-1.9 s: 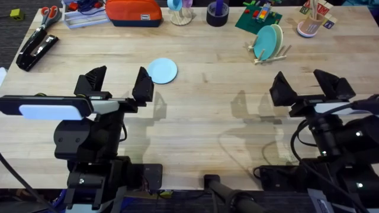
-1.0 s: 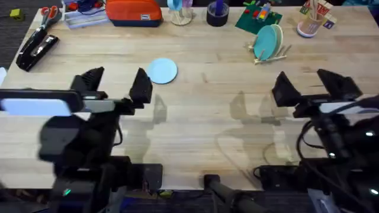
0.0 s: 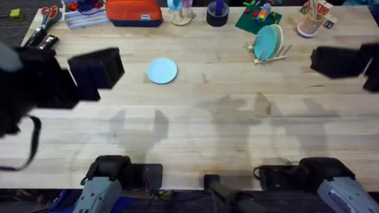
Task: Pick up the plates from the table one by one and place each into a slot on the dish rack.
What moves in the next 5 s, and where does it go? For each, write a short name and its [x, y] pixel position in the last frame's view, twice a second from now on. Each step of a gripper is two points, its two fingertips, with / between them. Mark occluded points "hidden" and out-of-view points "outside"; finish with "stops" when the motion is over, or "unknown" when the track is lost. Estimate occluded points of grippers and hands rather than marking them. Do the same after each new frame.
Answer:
robot's left gripper: [54, 49]/[107, 49] [53, 30]/[108, 30] [67, 31]/[117, 30] [95, 35]/[96, 35] [94, 40]/[94, 40] [129, 58]/[129, 58] [148, 61]/[148, 61] [152, 60]/[152, 60] [143, 56]/[143, 56] [147, 61]/[147, 61] [150, 66]/[150, 66]
robot's right gripper: [318, 52]/[366, 47] [325, 30]/[375, 24] [323, 29]/[372, 24] stops

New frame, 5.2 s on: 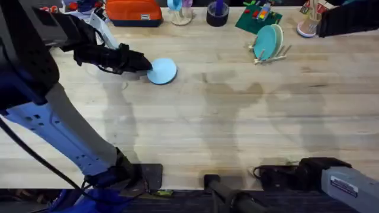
robot's right gripper: [323, 30]/[372, 24] [323, 30]/[372, 24] [309, 29]/[351, 25] [258, 35]/[281, 40] [206, 43]/[227, 45] [182, 60]/[203, 62] [167, 58]/[187, 62] [159, 63]/[179, 67] [156, 63]/[176, 70] [153, 65]/[173, 71] [162, 70]/[164, 70]

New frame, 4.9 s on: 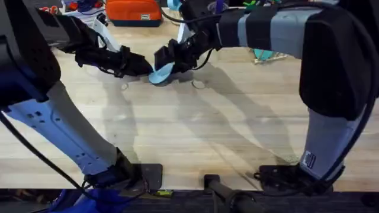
light blue plate: [161, 70] [160, 70] [161, 73] [169, 71] [199, 51] [230, 31] [258, 16] [284, 10] [311, 12] [334, 17] [345, 20]
robot's left gripper: [151, 70]/[151, 70] [151, 69]/[151, 69] [149, 72]/[149, 72] [136, 54]/[136, 54] [122, 54]/[122, 54] [110, 67]/[112, 67] [92, 69]/[129, 69] stops
robot's right gripper: [158, 68]/[167, 71] [163, 70]/[163, 70] [163, 74]/[163, 74] [169, 72]/[169, 72] [186, 50]/[186, 50] [231, 31]/[231, 31] [262, 16]/[262, 16] [292, 8]/[292, 8] [325, 4]/[325, 4] [344, 16]/[344, 16] [353, 18]/[353, 18]

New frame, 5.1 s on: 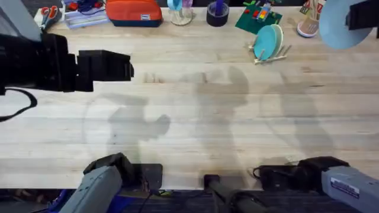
light blue plate: [347, 21] [343, 22] [340, 22] [334, 19] [328, 15] [319, 15] [309, 18] [302, 22] [299, 24] [298, 23] [296, 25]
robot's right gripper: [355, 19]/[355, 19] [361, 24]/[361, 24] [346, 25]/[346, 25] [341, 8]/[341, 8] [340, 7]/[341, 7] [327, 17]/[327, 16] [313, 18]/[313, 18] [306, 24]/[306, 24] [302, 27]/[302, 27] stops

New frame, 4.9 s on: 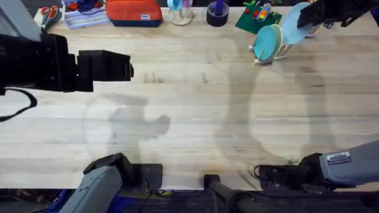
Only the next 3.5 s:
light blue plate: [297, 23] [288, 33] [281, 34] [279, 38] [278, 42] stops
robot's right gripper: [302, 25]/[302, 25] [293, 33]/[293, 33] [287, 33]/[287, 33] [288, 33]/[288, 33] [286, 34]/[290, 33] [286, 33]/[290, 33] [289, 28]/[294, 27] [309, 11]/[317, 9]

